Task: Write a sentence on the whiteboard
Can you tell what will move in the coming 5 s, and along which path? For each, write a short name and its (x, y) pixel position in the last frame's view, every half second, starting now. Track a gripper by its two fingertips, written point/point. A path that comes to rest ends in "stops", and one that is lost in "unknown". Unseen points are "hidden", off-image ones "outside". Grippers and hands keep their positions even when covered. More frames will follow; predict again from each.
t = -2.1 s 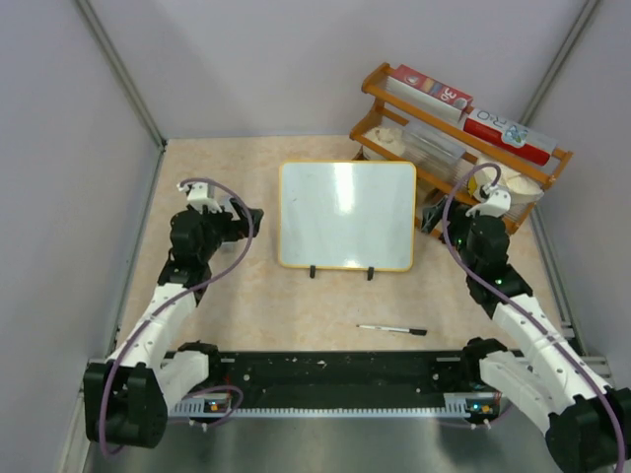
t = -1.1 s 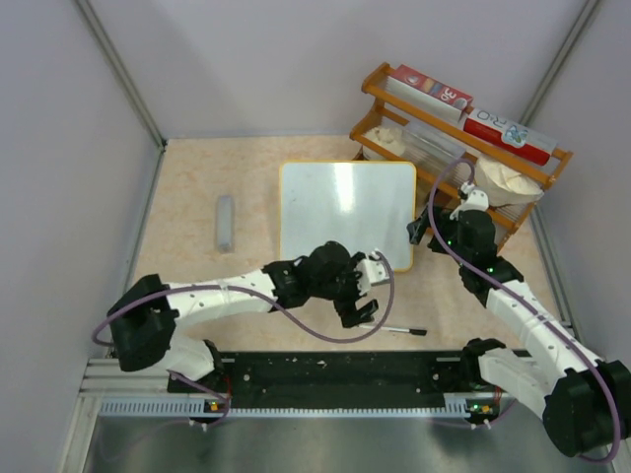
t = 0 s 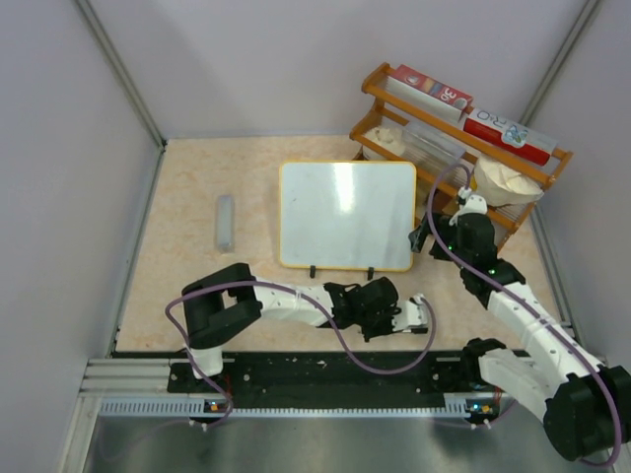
white marker with black cap: (391, 329) (366, 291) (336, 247) (336, 239) (337, 234) (340, 235) (344, 236) (349, 237) stops
robot's left gripper: (387, 331)/(387, 331) (359, 296)/(359, 296) (330, 252)/(330, 252) (332, 243)/(332, 243) (329, 235)/(338, 251) (339, 244)/(339, 244) (336, 252)/(336, 252) (336, 251)/(336, 251) (339, 258)/(339, 258) (338, 259)/(338, 259) (337, 255)/(339, 264)
robot's right gripper: (411, 234)/(442, 240) (400, 226)/(430, 226) (357, 231)/(372, 223) (337, 233)/(342, 227) (334, 230)/(334, 230) (336, 228)/(337, 228) (343, 237)/(346, 222) (336, 249)/(336, 237) (334, 246)/(335, 237) (334, 249)/(334, 244) (333, 247)/(333, 246)

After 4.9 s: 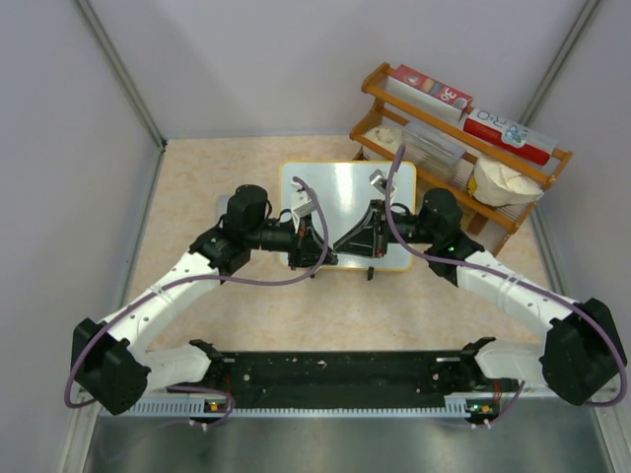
white marker with black cap: (352, 239) (354, 232) (398, 221) (398, 224) (394, 225) (390, 225) stops
yellow-framed whiteboard: (347, 216) (347, 216) (347, 216) (347, 216) (347, 216) (347, 216) (347, 216) (347, 217) (345, 221) (345, 225) (356, 233)
robot's left gripper: (337, 258)/(338, 260) (321, 246)/(333, 263) (274, 231)/(294, 234) (253, 228)/(275, 227) (251, 227)/(273, 226) (260, 219)/(280, 217) (281, 205)/(291, 205) (291, 209)/(293, 209) (290, 222)/(291, 222) (289, 240)/(289, 240) (301, 250)/(302, 251)
robot's right gripper: (333, 248)/(333, 246) (352, 227)/(353, 226) (393, 216)/(395, 216) (395, 219)/(397, 219) (391, 220)/(392, 219) (386, 221)/(387, 220) stops

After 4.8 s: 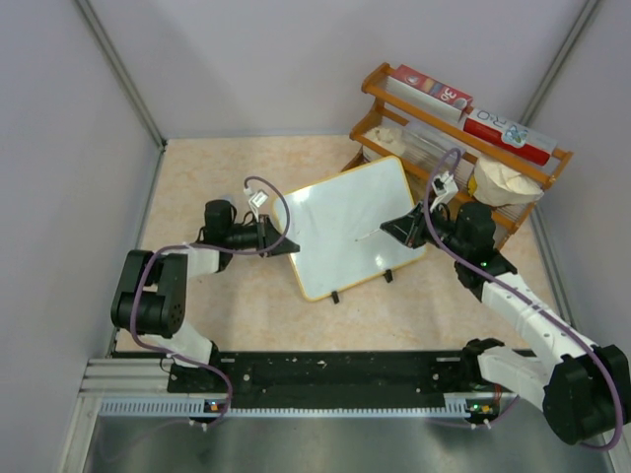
white marker with black cap: (386, 228) (386, 225) (382, 224) (377, 221) (370, 213) (359, 203) (356, 204) (358, 209) (361, 206) (359, 210) (358, 214)
yellow-framed whiteboard: (349, 228) (366, 242) (376, 249) stops
robot's left gripper: (298, 248)/(299, 248) (312, 258)/(312, 259) (323, 263)/(323, 263) (323, 263)/(327, 268) (312, 233)/(316, 238) (313, 217)/(314, 220) (312, 224)/(312, 224) stops
robot's right gripper: (382, 224)/(383, 224) (382, 221)/(384, 221) (380, 221)/(382, 221) (371, 218)/(372, 217) (365, 210)/(366, 209) (353, 200)/(355, 199) (346, 202)/(348, 201) (348, 208)/(350, 206) (353, 204)/(355, 202) (348, 208)/(350, 207) (347, 214)/(349, 213)

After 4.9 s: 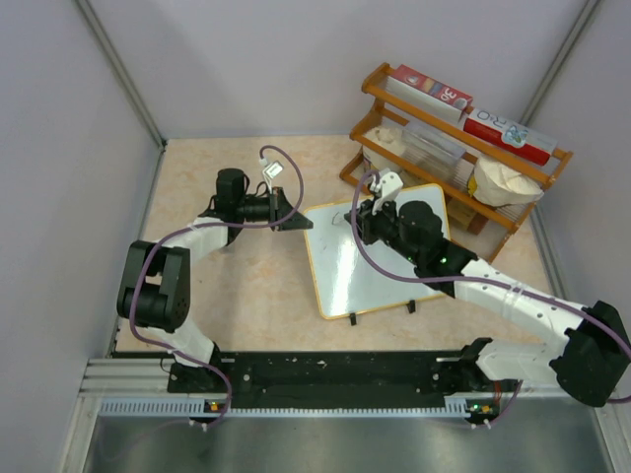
white marker with black cap: (357, 214) (362, 212) (367, 210) (368, 209) (367, 212) (367, 213) (369, 213) (369, 211) (367, 209) (371, 208) (376, 208)
robot's right gripper: (346, 214)/(348, 212) (353, 213)/(355, 212) (358, 208)/(360, 207) (360, 208)/(362, 207) (358, 210)/(360, 209) (357, 213)/(359, 212) (360, 213)/(362, 212) (361, 211)/(363, 210) (359, 207)/(362, 206) (368, 198)/(371, 197) (379, 203)/(381, 202)

